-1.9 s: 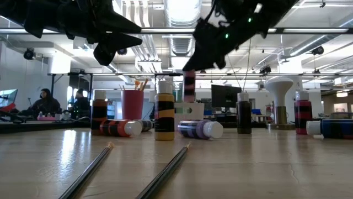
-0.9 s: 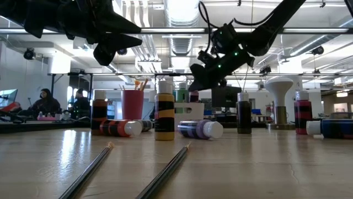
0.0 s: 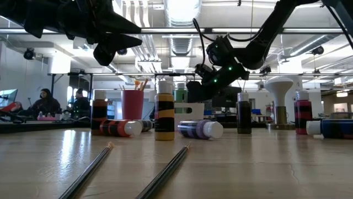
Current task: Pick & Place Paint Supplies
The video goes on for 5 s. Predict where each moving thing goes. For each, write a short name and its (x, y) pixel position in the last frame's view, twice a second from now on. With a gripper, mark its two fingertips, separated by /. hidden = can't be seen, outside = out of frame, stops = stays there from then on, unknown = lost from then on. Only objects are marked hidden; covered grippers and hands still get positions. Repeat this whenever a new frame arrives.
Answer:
robot's left gripper: (141, 43)/(141, 31) (141, 42)/(141, 31) (141, 42)/(141, 31) (142, 42)/(141, 31) (142, 39)/(140, 28) (140, 45)/(138, 34) (134, 56)/(132, 43) (133, 59)/(133, 47) (129, 40)/(123, 27) (160, 30)/(143, 25) (189, 58)/(204, 47)
robot's right gripper: (189, 101)/(193, 101) (190, 102)/(197, 100) (192, 81)/(198, 80) (199, 51)/(202, 52) (203, 10)/(203, 13) outside/(207, 1) (228, 28)/(216, 29) (232, 84)/(215, 79) (251, 92)/(237, 89) (257, 74)/(249, 75) (264, 62)/(257, 65)

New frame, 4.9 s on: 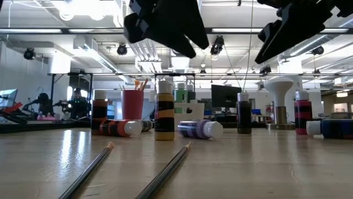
black paintbrush with pointed tip: (165, 172) (165, 172) (165, 172) (165, 172) (165, 172) (162, 172) (126, 161) (92, 148) (99, 132) (115, 93) (130, 55)
robot's left gripper: (192, 54)/(204, 45) (181, 91)/(194, 85) (187, 108)/(201, 100) (184, 122)/(198, 118) (184, 141)/(198, 136) (180, 152)/(194, 148) (178, 170)/(190, 168) (180, 169)/(180, 169) (203, 113)/(203, 113) (186, 16)/(186, 16) outside
robot's right gripper: (263, 59)/(257, 63) (266, 75)/(259, 76) (276, 84)/(266, 83) (284, 88)/(274, 87) (281, 87)/(272, 86) (280, 87)/(270, 85) (278, 87)/(271, 85) (278, 87)/(271, 85) (279, 87)/(270, 85) (278, 87)/(271, 86) (261, 82)/(256, 80)

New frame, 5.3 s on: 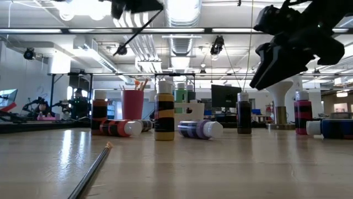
black paintbrush with pointed tip: (139, 32) (139, 47) (140, 63) (140, 77) (141, 87) (138, 95) (136, 98) stops
robot's left gripper: (164, 7)/(164, 7) (134, 25)/(134, 25) (146, 39)/(146, 39) (151, 58)/(151, 58) (153, 69)/(153, 69) (153, 77)/(153, 77) (149, 66)/(152, 64) (146, 30)/(145, 23) (125, 28)/(127, 20) (130, 38)/(135, 30) (138, 46)/(145, 39)
robot's right gripper: (256, 89)/(251, 87) (235, 79)/(233, 78) (223, 72)/(223, 71) (223, 73)/(223, 72) (223, 74)/(223, 73) (223, 74)/(223, 73) (223, 74)/(223, 73) (219, 64)/(222, 64) (232, 40)/(236, 41) (240, 24)/(243, 27) (240, 27)/(244, 29)

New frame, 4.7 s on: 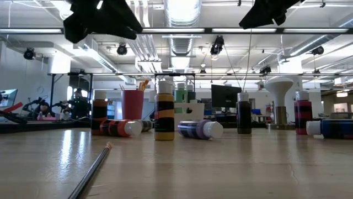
black paintbrush with flat tip: (90, 172) (90, 172) (90, 172) (90, 172) (90, 172) (90, 172) (90, 172) (90, 172) (101, 127) (113, 71) (126, 14)
robot's left gripper: (135, 37)/(141, 30) (133, 55)/(141, 48) (128, 78)/(139, 70) (100, 97)/(114, 93) (94, 113)/(110, 109) (96, 141)/(113, 137) (102, 152)/(118, 147) (106, 151)/(120, 147) (111, 151)/(112, 150) (137, 74)/(137, 74) outside
robot's right gripper: (240, 26)/(243, 28) (240, 26)/(243, 29) (241, 32)/(244, 34) (239, 45)/(242, 46) (240, 50)/(243, 51) (240, 51)/(243, 51) (241, 52)/(243, 52) stops

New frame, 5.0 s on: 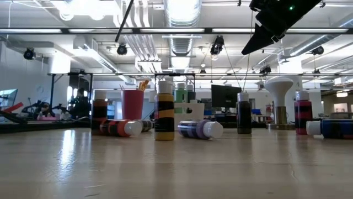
black paintbrush with flat tip: (126, 14) (142, 27) (139, 40) (133, 63) (132, 81) (135, 95) (135, 97) stops
robot's left gripper: outside (152, 1)/(152, 1) (151, 13)/(151, 13) (128, 42)/(128, 42) (136, 62)/(136, 62) (139, 76)/(139, 76) (140, 81)/(141, 81) (140, 81)/(141, 81) (141, 80)/(145, 81) (142, 78)/(147, 79) (136, 58)/(141, 58)

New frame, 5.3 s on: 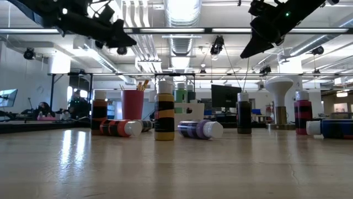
robot's left gripper: (132, 45)/(136, 43) (122, 42)/(122, 37) (103, 55)/(100, 48) (88, 76)/(84, 73) (90, 82)/(88, 80) (91, 89)/(89, 88) (93, 93)/(92, 92) (97, 94)/(95, 94) (102, 96)/(101, 97) (104, 97)/(103, 98) (106, 97)/(105, 98)
robot's right gripper: (241, 57)/(244, 57) (238, 54)/(241, 54) (236, 51)/(239, 51) (233, 48)/(238, 49) stops

